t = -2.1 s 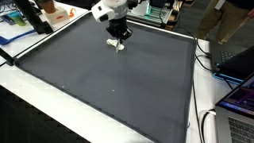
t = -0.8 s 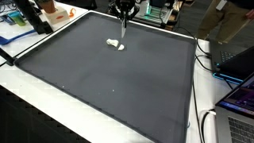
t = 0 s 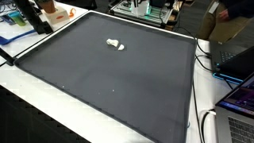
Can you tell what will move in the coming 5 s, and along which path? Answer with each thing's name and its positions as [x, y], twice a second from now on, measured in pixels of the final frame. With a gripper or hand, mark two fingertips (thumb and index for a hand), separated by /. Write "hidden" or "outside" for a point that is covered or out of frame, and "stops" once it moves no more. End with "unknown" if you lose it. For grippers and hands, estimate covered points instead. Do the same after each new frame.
white plastic dough cutter: [136, 2] [139, 1] hidden [210, 3] hidden hidden hidden hidden hidden hidden hidden
human hand: [219, 13]/[220, 17] [175, 5]/[173, 9] [157, 1]/[157, 4] [205, 4]/[204, 8] outside outside outside outside outside outside outside
gripper: [136, 6]/[137, 6] outside outside outside outside outside outside [122, 8]/[138, 12] [121, 18]/[136, 22] [121, 27]/[136, 30] [108, 33]/[123, 37]

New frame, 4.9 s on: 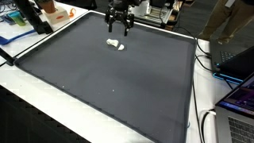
gripper: [111, 33]/[125, 36] [108, 37]/[122, 40] [106, 36]/[120, 39] [107, 36]/[122, 39] [106, 33]/[120, 37] [113, 32]/[129, 35] [115, 32]/[130, 35] [112, 31]/[128, 36] [114, 34]/[130, 40] [111, 32]/[127, 38] [104, 31]/[121, 37]

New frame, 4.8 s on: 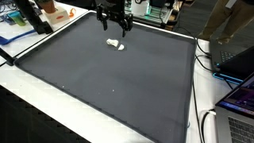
gripper: [106, 30]/[123, 36] [104, 31]/[122, 37] [101, 31]/[117, 38] [94, 34]/[110, 42] [95, 34]/[110, 42] [94, 34]/[108, 42] [90, 34]/[99, 42] [87, 33]/[93, 42] [88, 36]/[93, 44] [92, 41]/[96, 50] [94, 37]/[99, 46]

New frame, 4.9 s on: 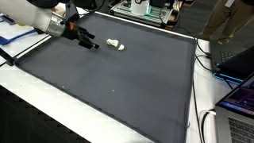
human hand: outside outside outside outside outside outside outside outside outside [237, 6]/[238, 17] [196, 4]/[198, 11]
gripper: [94, 38]/[98, 47] [97, 32]/[102, 40] [93, 32]/[99, 38] [89, 29]/[98, 30] [90, 26]/[100, 27] [91, 25]/[101, 28] [102, 17]/[114, 19] [105, 14]/[118, 15] outside outside outside

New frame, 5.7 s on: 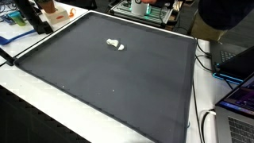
white plastic dough cutter: hidden hidden hidden hidden hidden [130, 5] [128, 5] [120, 15] [112, 27] [112, 30] [115, 30]
human hand: [142, 0]/[144, 3] outside outside outside [242, 15]/[245, 18] outside outside outside outside outside outside
gripper: outside outside outside outside outside outside outside/[129, 0] [121, 10]/[122, 10] [112, 26]/[113, 26] [112, 28]/[113, 28] [116, 28]/[117, 28]

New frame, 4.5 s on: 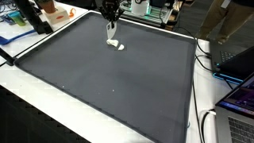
white plastic dough cutter: [112, 30] [115, 30] [115, 31] [113, 34] [111, 36] [110, 38] [109, 39] [109, 40] [111, 40] [115, 35] [125, 20]
small white dough piece: [116, 43] [116, 43] [116, 43] [115, 43] [115, 43] [114, 42] [113, 42] [113, 42] [114, 41] [117, 41] [121, 41]
gripper: [112, 28]/[113, 28] [116, 28]/[117, 28] [116, 29]/[117, 29] [115, 34]/[116, 34] [109, 33]/[110, 33] [113, 35]/[114, 35] [109, 35]/[109, 35] [110, 36]/[110, 36] [112, 37]/[112, 38] [113, 30]/[114, 30] [124, 16]/[125, 15]

